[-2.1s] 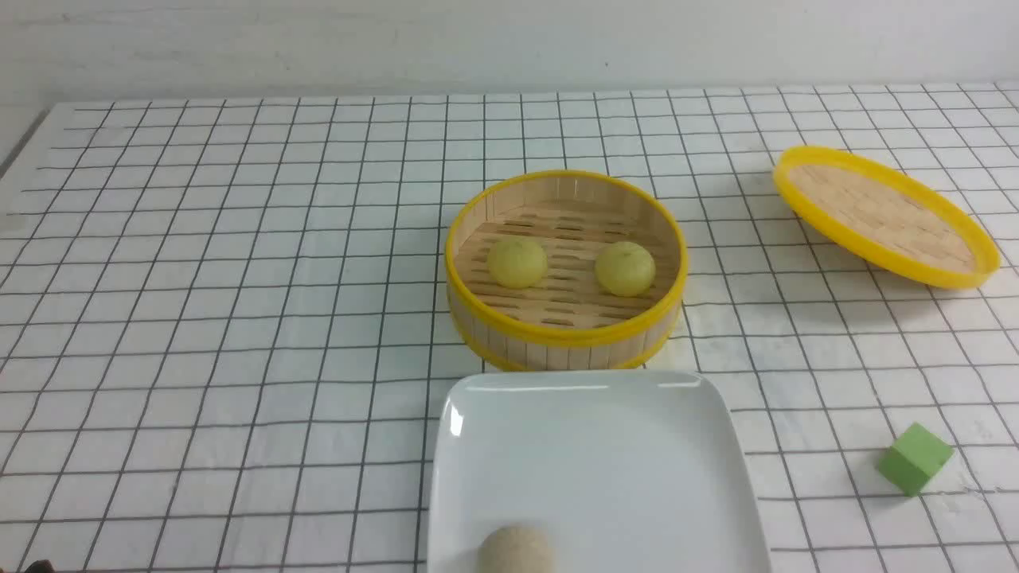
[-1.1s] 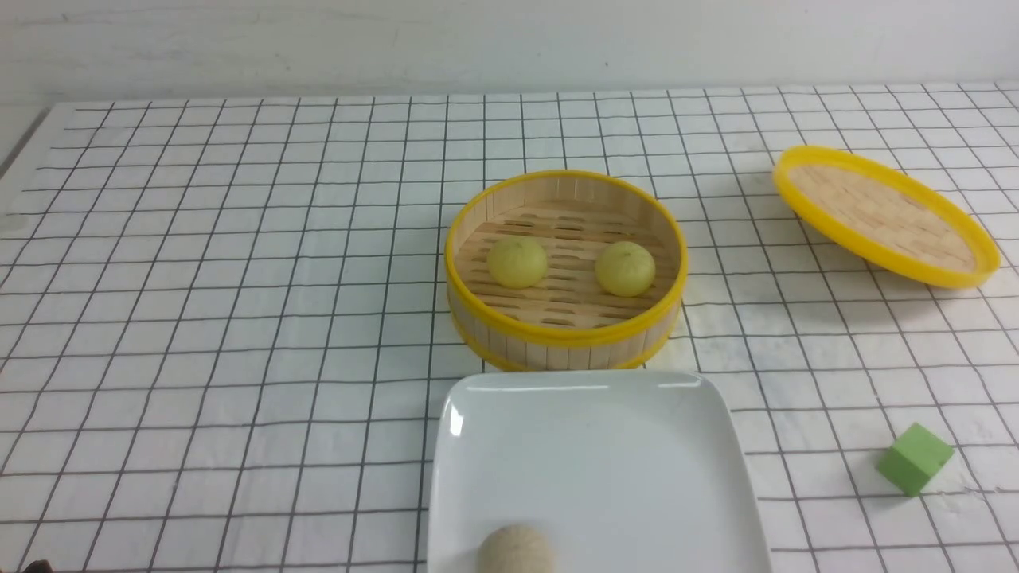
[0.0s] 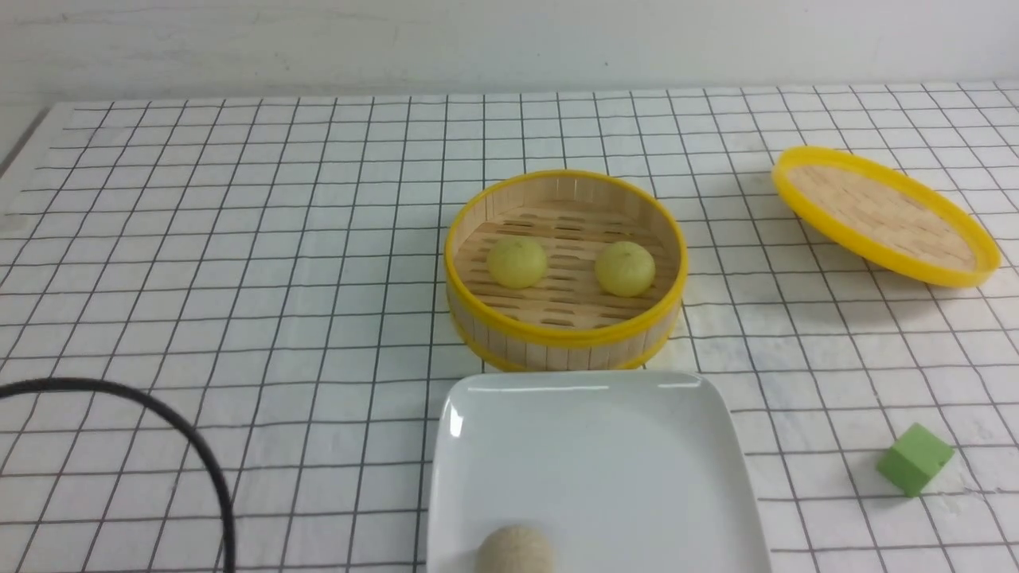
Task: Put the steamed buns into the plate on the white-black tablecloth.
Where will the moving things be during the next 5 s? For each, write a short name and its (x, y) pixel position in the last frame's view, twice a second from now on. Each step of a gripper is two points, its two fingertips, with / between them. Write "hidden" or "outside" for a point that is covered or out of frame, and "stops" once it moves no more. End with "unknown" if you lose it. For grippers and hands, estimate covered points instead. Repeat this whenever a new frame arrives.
yellow steamed bun: (626, 269) (626, 269) (626, 269) (664, 204) (675, 462) (678, 471) stops
yellow steamed bun: (517, 261) (517, 261) (517, 261) (517, 261) (517, 261) (517, 261) (517, 261) (517, 261) (516, 260) (492, 159) (521, 314)
robot's left gripper: outside outside outside outside outside outside (215, 493)/(215, 493) (443, 281)/(478, 279) (494, 249)/(530, 250) (506, 155)/(508, 155) (530, 311)/(534, 312)
robot's right gripper: outside (741, 372)/(748, 371) (614, 258)/(651, 246) (668, 188)/(671, 188) (671, 445)/(682, 441) (712, 401)/(760, 372) outside (1017, 553)/(1017, 553) (1009, 545)/(1011, 543) stops

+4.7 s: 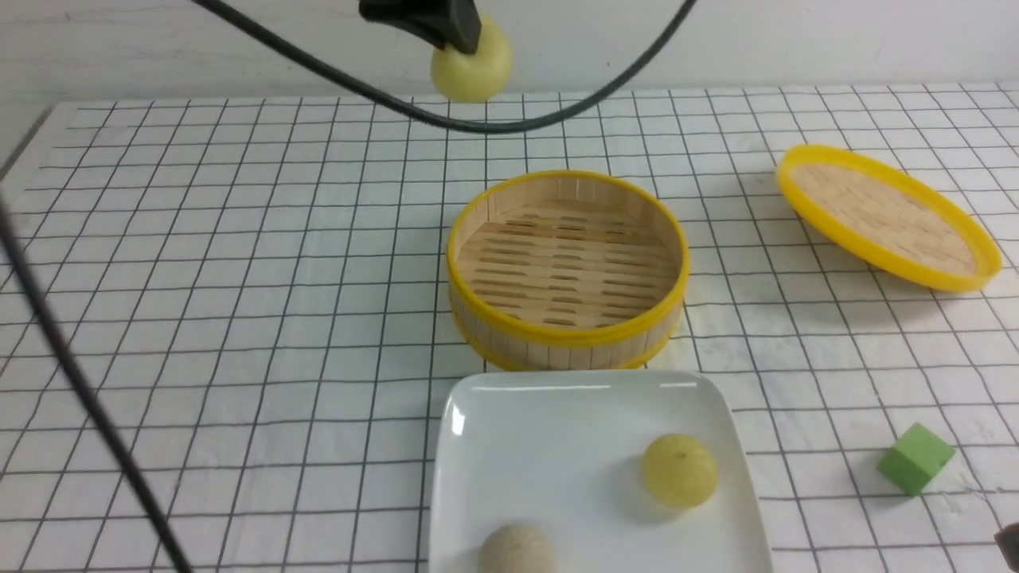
yellow steamed bun: (471, 61) (554, 482) stops
robot's left gripper: (466, 43)/(470, 43) (554, 456)/(559, 458) (541, 455)/(591, 466) (551, 400)/(599, 411) (570, 404)/(571, 404) (560, 400)/(560, 400) (543, 400)/(543, 400) (421, 255)/(423, 255) (189, 380)/(192, 380) (280, 460)/(284, 461) (196, 485)/(202, 485)
robot's right gripper: (1009, 547)/(1013, 545) (1011, 551)/(1016, 548) outside outside outside outside outside outside stops

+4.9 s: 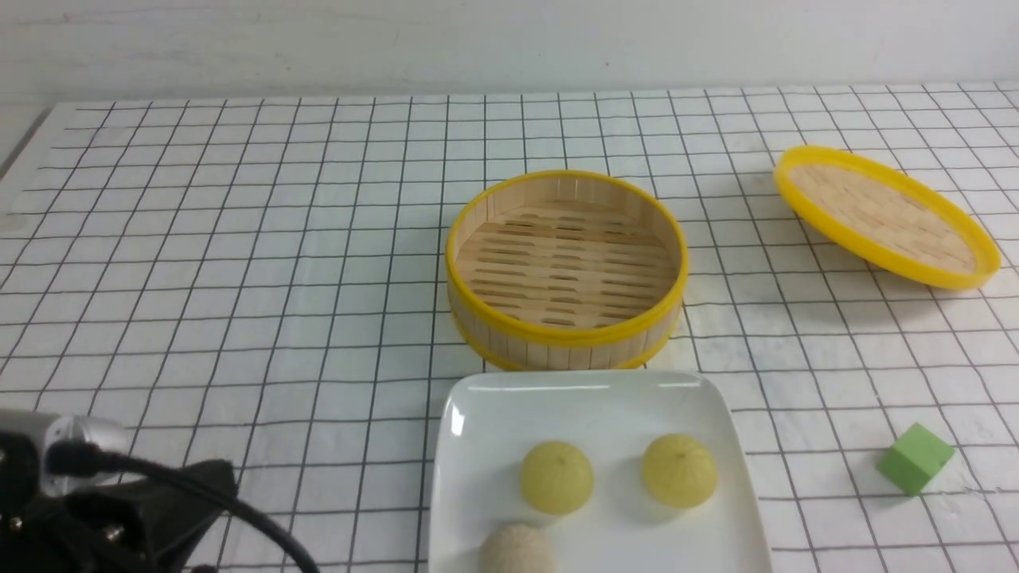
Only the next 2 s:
robot's left gripper: (230, 477)/(236, 478) (59, 558)/(68, 557) outside stops

